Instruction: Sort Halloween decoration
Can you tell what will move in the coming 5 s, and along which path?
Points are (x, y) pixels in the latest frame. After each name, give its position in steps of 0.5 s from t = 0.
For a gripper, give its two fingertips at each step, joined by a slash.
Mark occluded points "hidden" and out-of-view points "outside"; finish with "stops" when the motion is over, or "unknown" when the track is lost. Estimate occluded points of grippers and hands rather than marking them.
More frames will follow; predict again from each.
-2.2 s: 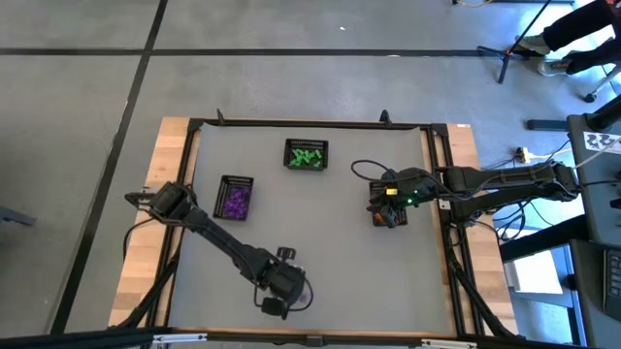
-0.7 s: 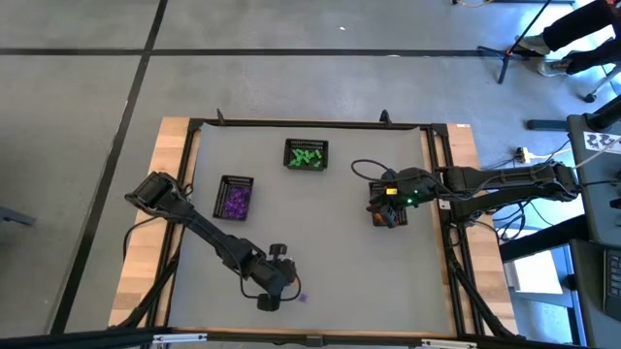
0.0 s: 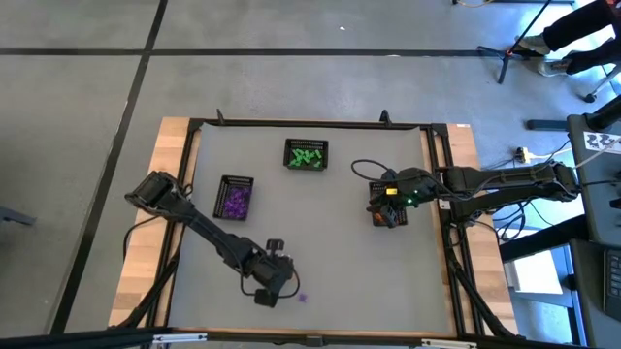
small orange Halloween decoration: (294, 273) (294, 273) (293, 261) (300, 236) (300, 230) (298, 230) hidden (282, 232) (284, 238) (284, 238) hidden
robot's left gripper: (286, 274)/(285, 279) (286, 275)/(286, 276) (288, 266)/(288, 266) (295, 238)/(295, 238) (303, 224)/(303, 224) (302, 224)/(302, 224) (289, 240)/(289, 240) (277, 231)/(279, 239) (280, 233)/(282, 242) (282, 235)/(282, 236) (296, 230)/(296, 230)
robot's right gripper: (367, 209)/(369, 203) (366, 209)/(369, 203) (361, 204)/(363, 198) (335, 216)/(336, 212) (311, 226)/(312, 225) (309, 236)/(311, 235) (310, 235)/(312, 233) (319, 231)/(319, 228) (321, 233)/(322, 230) stops

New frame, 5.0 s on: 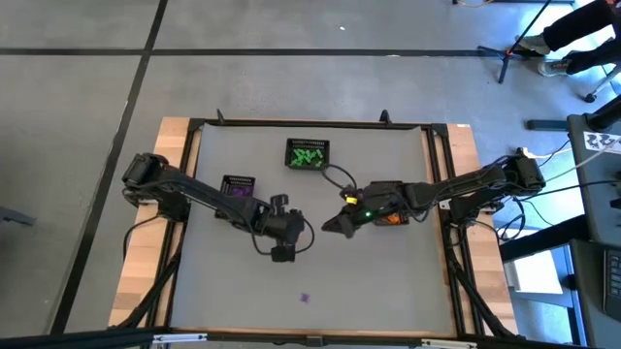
small orange Halloween decoration: hidden (317, 223) (317, 223) (316, 220) hidden hidden hidden hidden hidden (388, 206) (387, 206)
robot's left gripper: (296, 230)/(296, 230) (312, 218)/(312, 218) (312, 218)/(312, 218) (311, 216)/(311, 216) (311, 216)/(311, 216) (310, 216)/(310, 216) (304, 216)/(304, 221) (304, 219)/(305, 227) (314, 246)/(313, 254) (307, 276)/(304, 283) (303, 297)/(299, 305)
robot's right gripper: (321, 228)/(323, 225) (319, 222)/(322, 219) (317, 223)/(322, 219) (314, 218)/(318, 214) (308, 217)/(314, 212) (311, 218)/(312, 216) (313, 213)/(314, 213) (383, 195)/(384, 194) (397, 210)/(401, 207) (387, 208)/(395, 202) (386, 208)/(393, 203)

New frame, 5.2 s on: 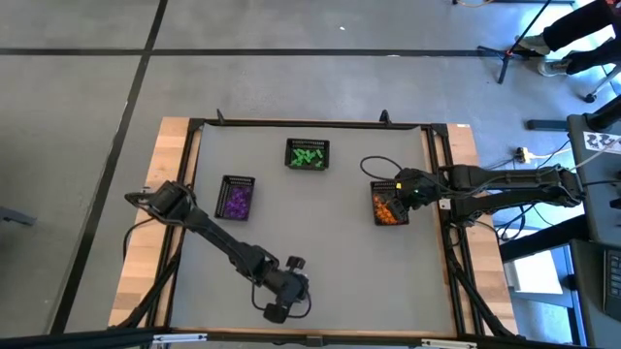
small purple Halloween decoration: (305, 298) hidden hidden (305, 292) (306, 290) (308, 285) hidden (302, 273) hidden hidden hidden
robot's left gripper: (302, 296)/(300, 303) (306, 283)/(304, 291) (301, 278)/(299, 285) (299, 289)/(296, 296) (303, 287)/(302, 295) (304, 287)/(304, 287) (302, 274)/(302, 274) (288, 231)/(288, 231) (305, 271)/(304, 279) (302, 273)/(301, 283) (299, 271)/(299, 278)

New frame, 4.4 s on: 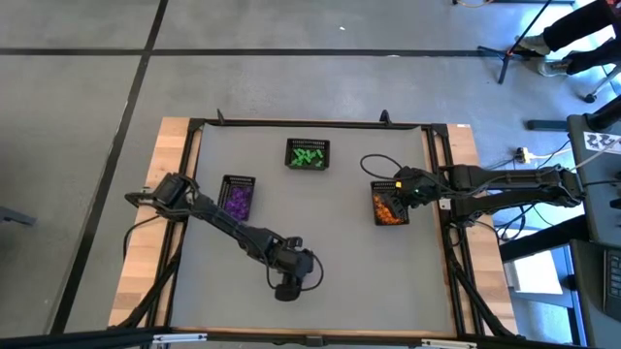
robot's left gripper: (302, 273)/(301, 283) (300, 271)/(299, 279) (298, 274)/(298, 274) (289, 240)/(289, 240) (237, 181)/(237, 182) (232, 177)/(236, 185) (227, 150)/(227, 153) (217, 154)/(217, 154) (232, 167)/(232, 167) (242, 177)/(242, 177) (247, 182)/(247, 182)
robot's right gripper: (384, 205)/(391, 200) (385, 205)/(392, 200) (385, 205)/(392, 200) (384, 204)/(392, 199) (382, 203)/(389, 198) (377, 203)/(383, 198) (374, 170)/(377, 162) (421, 152)/(421, 151) (406, 170)/(406, 170) (392, 180)/(392, 180) (392, 181)/(392, 181)

